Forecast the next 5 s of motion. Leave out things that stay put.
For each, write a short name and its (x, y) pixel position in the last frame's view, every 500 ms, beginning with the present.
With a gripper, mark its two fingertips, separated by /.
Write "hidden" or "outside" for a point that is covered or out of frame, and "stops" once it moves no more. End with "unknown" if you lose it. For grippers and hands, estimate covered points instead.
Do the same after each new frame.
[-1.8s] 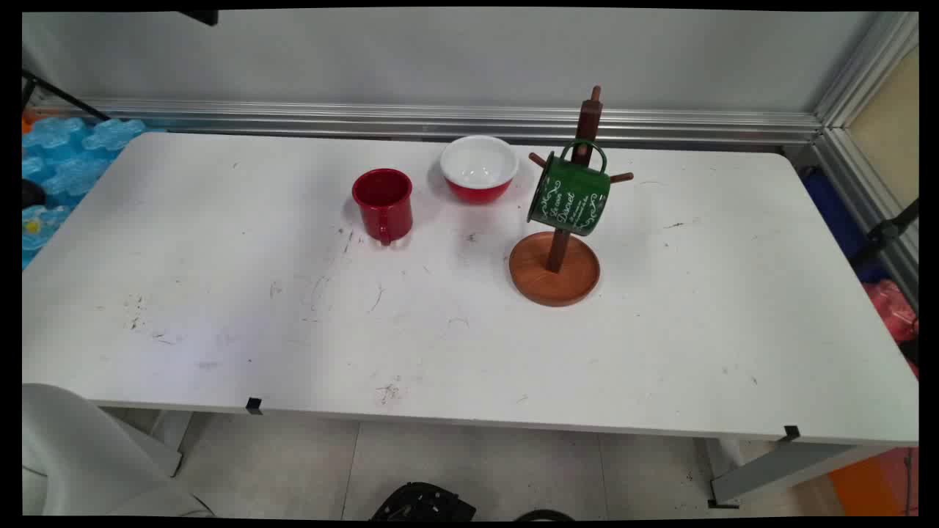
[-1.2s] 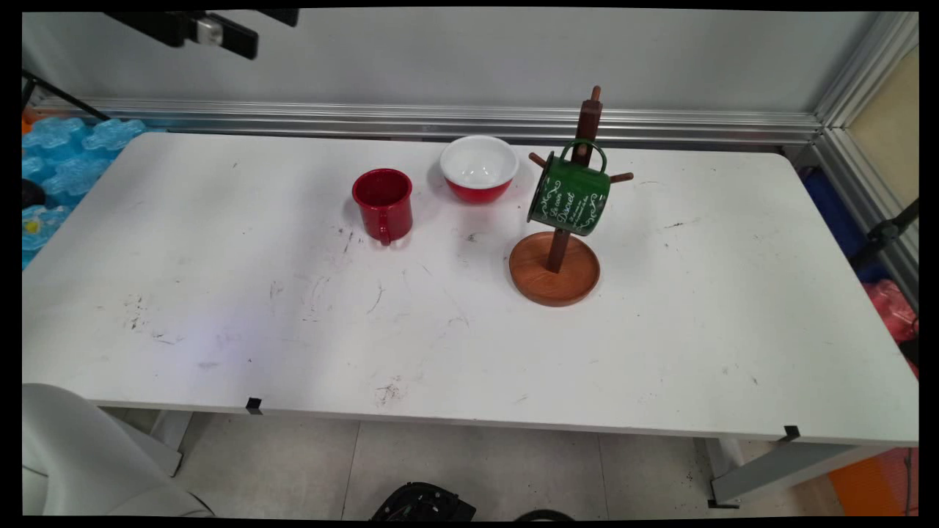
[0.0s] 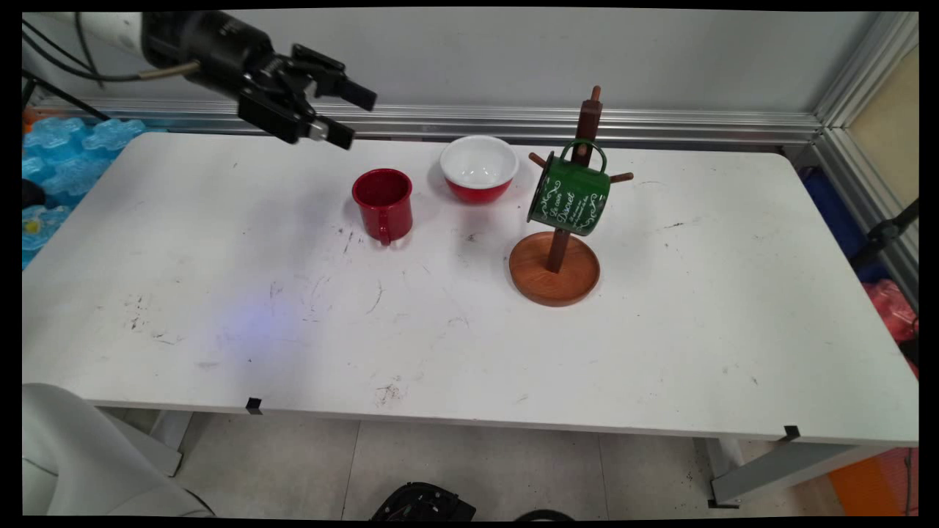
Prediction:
robot gripper: (351, 139)/(373, 103) (384, 166)/(404, 129) (415, 193)/(433, 154) (437, 213)/(456, 172) (464, 225)/(480, 182) (497, 229)/(509, 187) (523, 232)/(534, 190) (541, 231)/(552, 189) (558, 222)/(562, 200) (565, 215)/(566, 205) (565, 215)/(567, 204)

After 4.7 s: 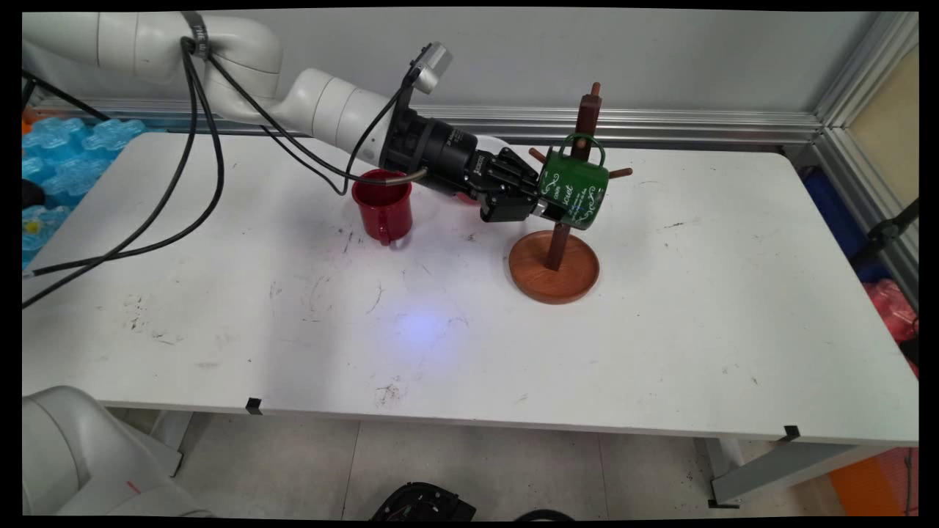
green mug with white lettering: (571, 186) (572, 187) (574, 187) (575, 188) (575, 187) (555, 194) (515, 210) (470, 232) (430, 241) (399, 248) (376, 252)
robot gripper: (565, 214)/(566, 204) (565, 215)/(567, 205) (566, 216)/(568, 206) (566, 217)/(569, 207) (564, 217)/(567, 206) (543, 226)/(548, 216) (498, 241)/(504, 231) (449, 258)/(457, 250) (408, 266)/(415, 257) (375, 271)/(384, 263) (351, 274)/(361, 267)

